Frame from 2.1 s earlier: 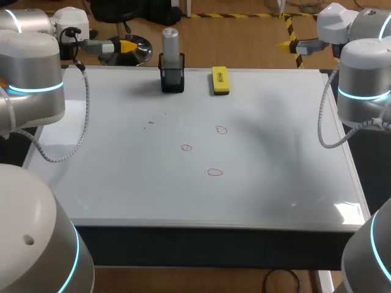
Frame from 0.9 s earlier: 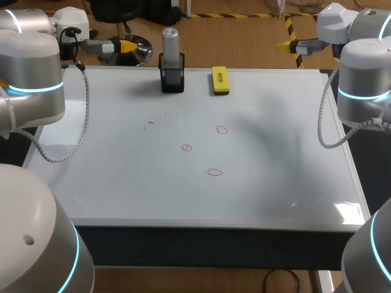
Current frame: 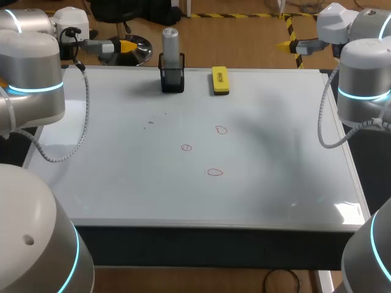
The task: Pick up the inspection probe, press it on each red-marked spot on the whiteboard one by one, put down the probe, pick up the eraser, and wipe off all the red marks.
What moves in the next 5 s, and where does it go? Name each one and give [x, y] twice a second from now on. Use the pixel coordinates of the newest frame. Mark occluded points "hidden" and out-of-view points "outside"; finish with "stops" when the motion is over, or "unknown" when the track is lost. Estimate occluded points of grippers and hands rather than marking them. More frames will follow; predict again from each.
grey cylindrical inspection probe: [172, 58] [172, 58] [172, 58] [172, 58] [172, 58] [172, 58] [172, 58] [172, 58] [172, 56] [172, 49] [172, 36]
robot's left gripper: [114, 38] [114, 38] [125, 40] [157, 41] [169, 45] [173, 47] [180, 45] [183, 48] [181, 48] [180, 42] [180, 29]

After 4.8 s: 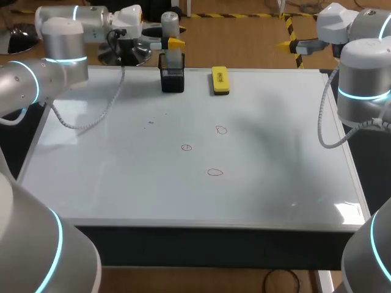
grey cylindrical inspection probe: [172, 42] [170, 28] [158, 16] [128, 31] [112, 50] [110, 62] stops
robot's left gripper: [181, 34] [180, 19] [167, 7] [139, 21] [122, 41] [118, 51] stops
robot's right gripper: [296, 33] [296, 33] [296, 33] [296, 33] [296, 33] [296, 33] [296, 33] [288, 28] [264, 18] [239, 29] [223, 39]

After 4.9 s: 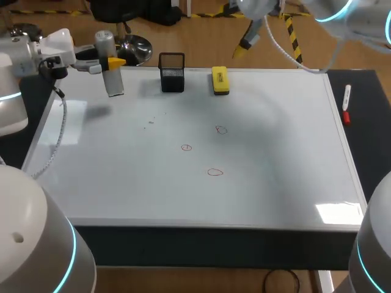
robot's right gripper: [224, 38] [224, 42] [224, 38] [226, 37] [216, 44] [211, 55] [217, 61] [220, 65] [227, 69] [226, 68] [221, 69]

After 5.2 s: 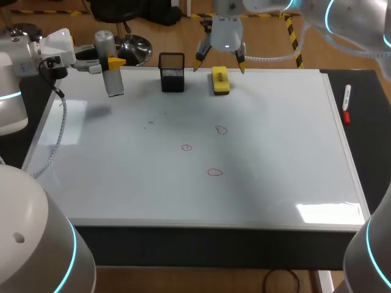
yellow whiteboard eraser: [221, 81] [221, 81] [221, 81] [220, 80] [220, 80] [220, 79] [226, 71] [245, 75] [265, 79] [284, 85] [293, 86]
robot's right gripper: [220, 72] [220, 71] [219, 76] [220, 79] [220, 80] [220, 77] [228, 70] [247, 67] [268, 79] [288, 85] [297, 87]

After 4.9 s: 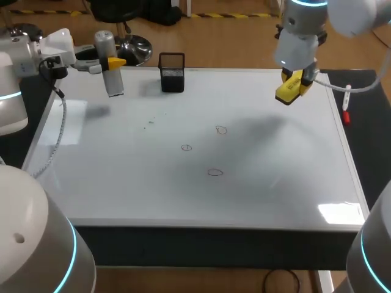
grey cylindrical inspection probe: [110, 63] [110, 63] [110, 63] [113, 64] [126, 70] [150, 88] [171, 108] [177, 112] [183, 117] [183, 117] [177, 103]
robot's left gripper: [117, 53] [117, 53] [117, 53] [117, 53] [137, 61] [161, 81] [184, 100] [193, 107] [193, 110] [193, 111] [187, 97]

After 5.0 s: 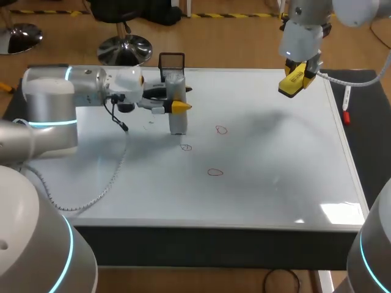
grey cylindrical inspection probe: [177, 103] [156, 82] [145, 74] [133, 65] [124, 59] stops
yellow whiteboard eraser: [296, 81] [296, 81] [296, 81] [296, 81] [296, 81] [287, 81] [257, 92] [222, 110] [198, 125] [180, 137] [174, 142]
robot's left gripper: [187, 97] [166, 74] [145, 53] [133, 48] stops
robot's right gripper: [298, 81] [298, 81] [298, 81] [299, 81] [298, 81] [290, 81] [261, 91] [223, 108] [196, 129] [180, 136] [176, 142]

